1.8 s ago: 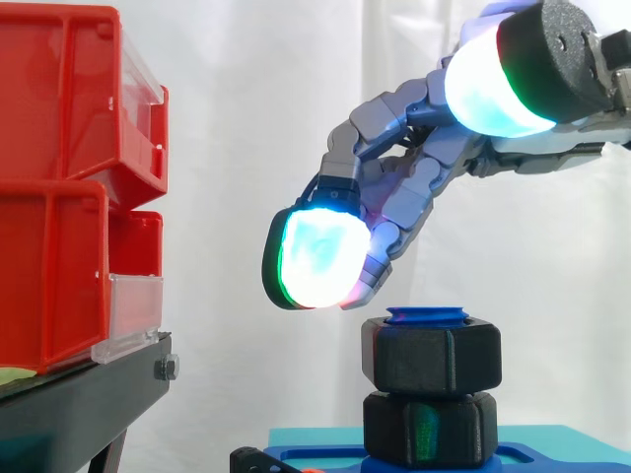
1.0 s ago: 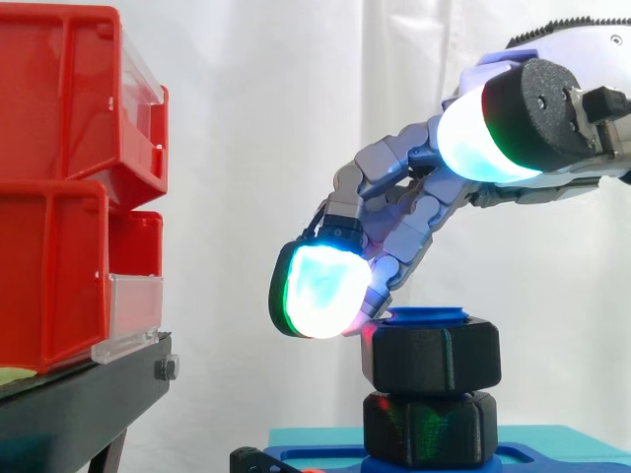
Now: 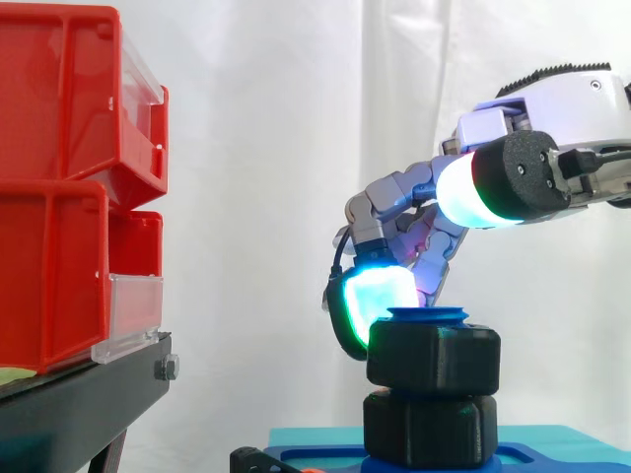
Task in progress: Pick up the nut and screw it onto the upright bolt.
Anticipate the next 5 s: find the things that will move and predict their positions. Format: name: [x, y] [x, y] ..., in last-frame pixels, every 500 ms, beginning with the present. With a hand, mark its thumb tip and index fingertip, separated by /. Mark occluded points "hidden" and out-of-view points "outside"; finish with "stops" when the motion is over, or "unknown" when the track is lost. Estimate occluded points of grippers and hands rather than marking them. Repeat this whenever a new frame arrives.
robot hand with glowing fingertips: [447, 200]/[385, 347] [434, 156]/[350, 305] [425, 78]/[317, 249] [437, 118]/[314, 296] [442, 161]/[322, 333] [447, 199]/[343, 354] [446, 210]/[353, 358] [440, 190]/[347, 344] [437, 182]/[367, 326] [429, 135]/[321, 293] [428, 154]/[296, 332]

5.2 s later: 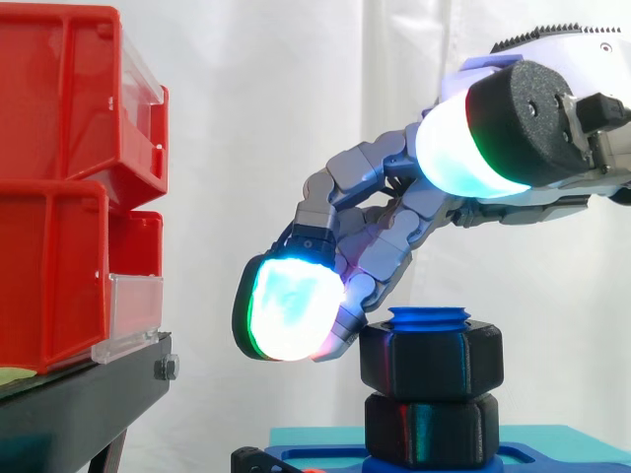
robot hand with glowing fingertips: [428, 162]/[286, 348] [432, 180]/[299, 356] [435, 199]/[312, 365] [439, 212]/[327, 370] [441, 218]/[347, 369] [447, 225]/[362, 372] [445, 131]/[352, 296] [439, 69]/[339, 259] [436, 91]/[330, 287] [432, 125]/[322, 319] [431, 155]/[323, 337]

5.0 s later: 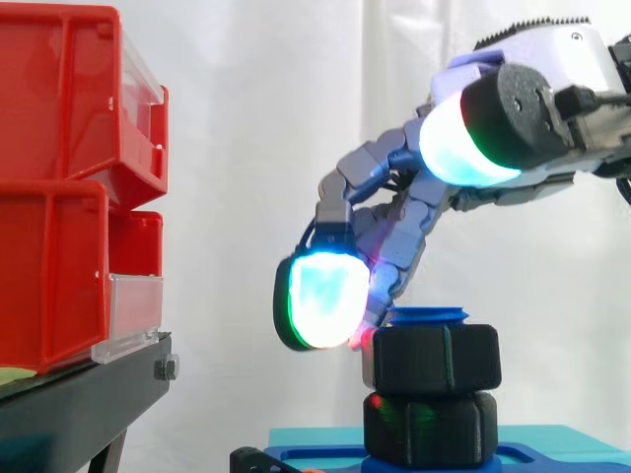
robot hand with glowing fingertips: [431, 155]/[323, 337] [425, 174]/[317, 348] [427, 197]/[348, 353] [428, 208]/[369, 349] [421, 169]/[348, 311] [414, 140]/[328, 287] [416, 156]/[317, 321] [428, 168]/[336, 338] [430, 183]/[358, 343] [431, 164]/[357, 319] [432, 137]/[351, 288]

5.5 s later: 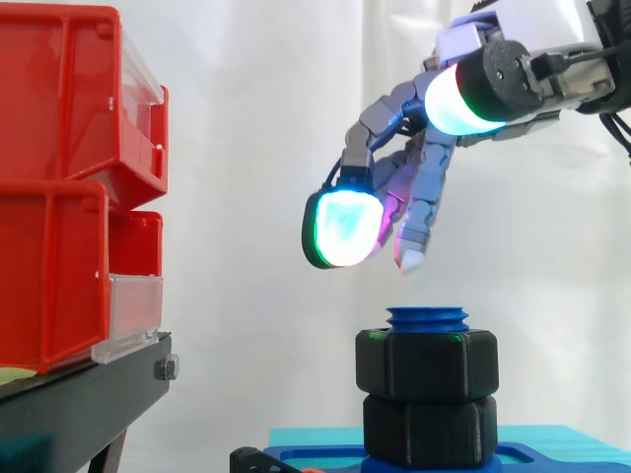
robot hand with glowing fingertips: [434, 109]/[344, 256] [420, 138]/[311, 305] [425, 171]/[310, 342] [434, 210]/[324, 367] [433, 230]/[342, 370] [444, 280]/[395, 392] [428, 213]/[355, 342] [413, 146]/[314, 292] [414, 151]/[298, 316] [418, 171]/[289, 351] [421, 194]/[290, 369]

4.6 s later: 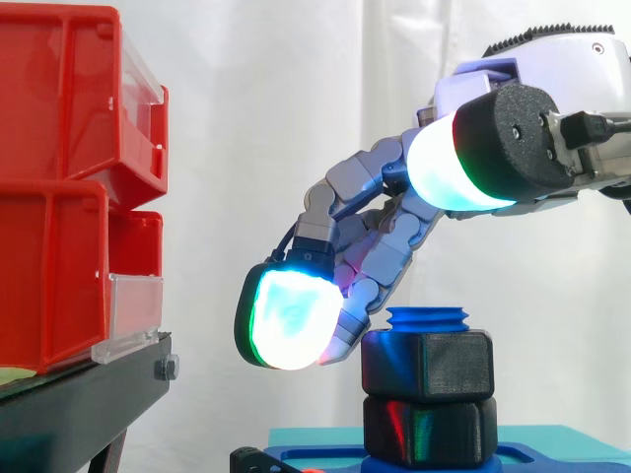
robot hand with glowing fingertips: [419, 175]/[287, 358] [422, 201]/[291, 372] [425, 214]/[303, 374] [429, 221]/[327, 371] [434, 232]/[343, 368] [436, 239]/[337, 371] [439, 244]/[335, 379] [444, 251]/[344, 389] [468, 216]/[368, 350] [520, 118]/[417, 239] [573, 20]/[466, 127]

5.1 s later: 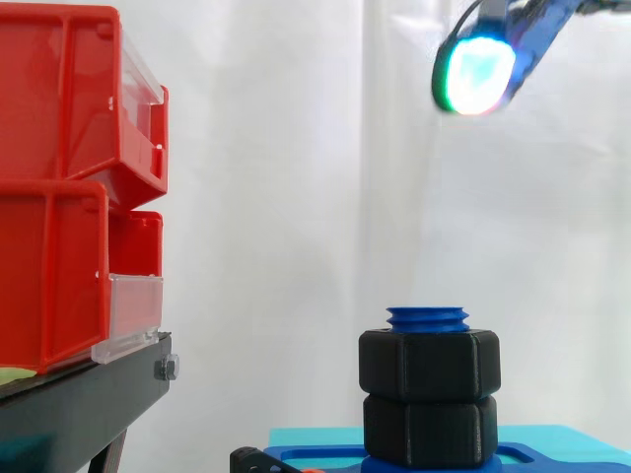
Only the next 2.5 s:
robot hand with glowing fingertips: [584, 0]/[475, 104] [622, 26]/[537, 87] [629, 64]/[566, 192] [629, 64]/[554, 183] stops

